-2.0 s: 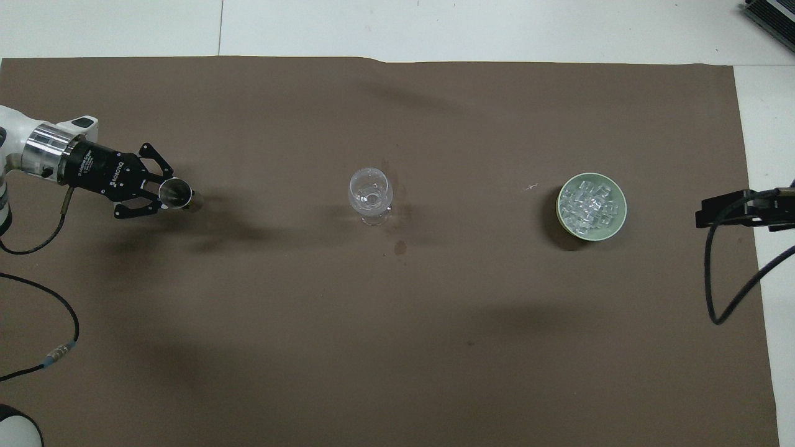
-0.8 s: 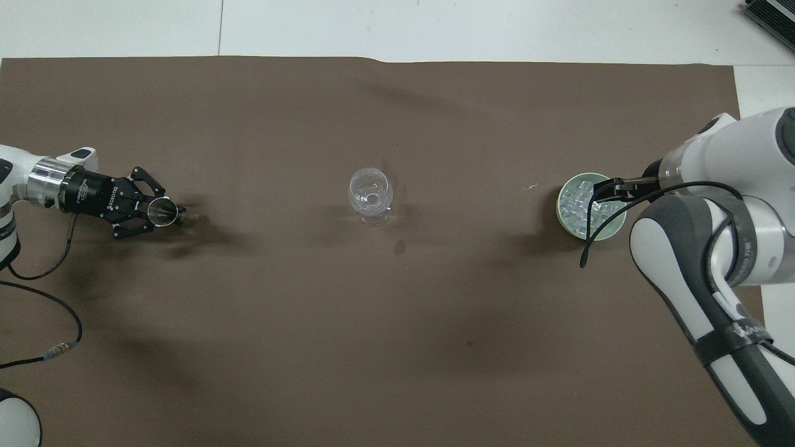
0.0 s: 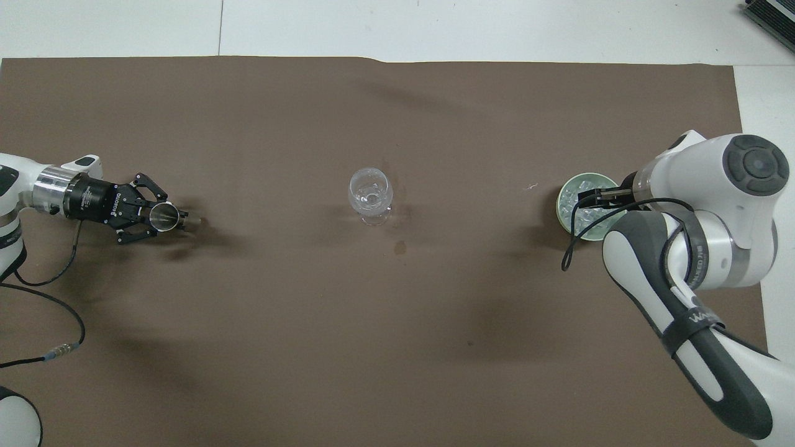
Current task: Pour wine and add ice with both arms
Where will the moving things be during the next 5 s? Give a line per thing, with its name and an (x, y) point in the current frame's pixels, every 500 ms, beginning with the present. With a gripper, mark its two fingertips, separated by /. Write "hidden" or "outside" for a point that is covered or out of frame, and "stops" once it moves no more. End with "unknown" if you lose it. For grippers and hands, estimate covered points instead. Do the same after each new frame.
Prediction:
robot's left gripper: (188, 216)/(185, 227) (191, 219)/(188, 229) (192, 219)/(189, 229) (193, 217)/(190, 227) (193, 217)/(191, 227) (194, 214)/(190, 229) (189, 197)/(180, 239) (172, 188)/(161, 233) (133, 183)/(118, 230) (107, 169)/(87, 214) (72, 151)/(44, 194)
robot's right gripper: (622, 203)/(577, 206) (608, 202)/(565, 207) (607, 202)/(567, 207) (597, 203)/(575, 206) (591, 204)/(581, 205) (599, 194)/(588, 195) (616, 187)/(604, 187) (646, 193)/(633, 193) (616, 190)/(603, 189) (543, 186)/(528, 185) (474, 179)/(459, 177)

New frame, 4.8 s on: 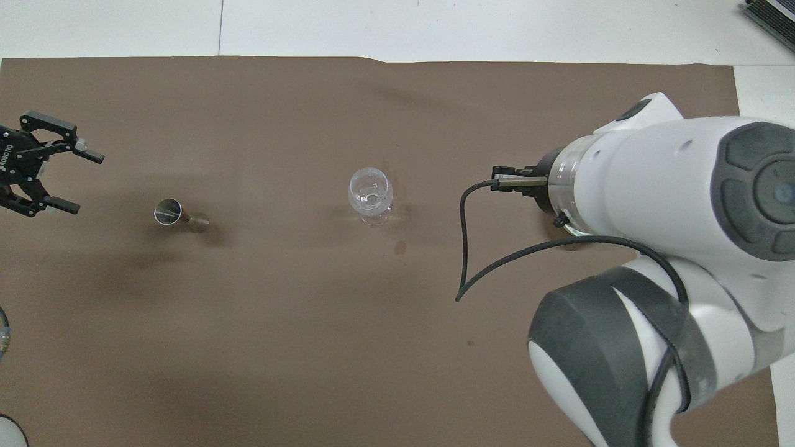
robot's left gripper: (92, 157)/(67, 203) (50, 145)/(16, 186) (40, 159)/outside (50, 175)/outside (69, 176)/outside (75, 189)/outside (72, 181)/outside (80, 184)/(1, 186) (80, 189)/(1, 190) (77, 191)/outside (75, 186)/outside
robot's right gripper: (512, 178)/(497, 177) (425, 186)/(411, 185) (394, 173)/(381, 171) (376, 179)/(363, 177) (373, 178)/(361, 175) (373, 179)/(360, 177) (373, 185)/(361, 183) (381, 185)/(356, 181) (382, 185)/(356, 181) (403, 175)/(362, 166) (492, 167)/(435, 148)

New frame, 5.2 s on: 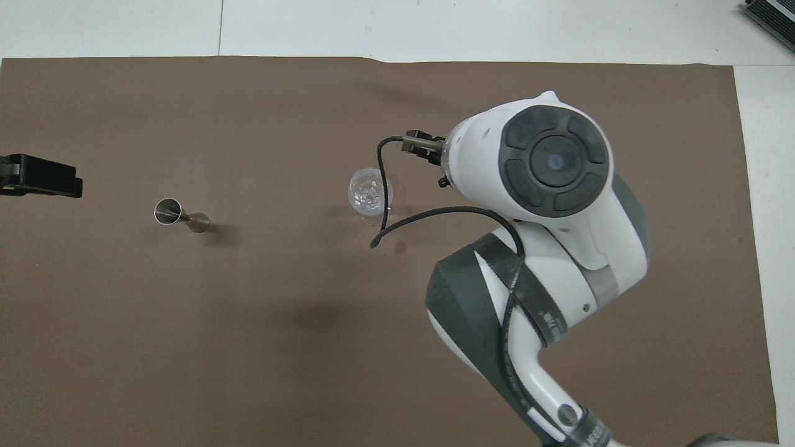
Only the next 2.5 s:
robot's left gripper: (80, 186)/outside (83, 185)/(3, 184) (94, 196)/(15, 195) (117, 226)/(40, 223) (89, 225)/(7, 223) (78, 224)/outside
robot's right gripper: (536, 172)/(478, 152) (630, 207)/(566, 190) (672, 215)/(606, 197) (675, 215)/(610, 198) (707, 206)/(640, 190) (753, 209)/(682, 194)

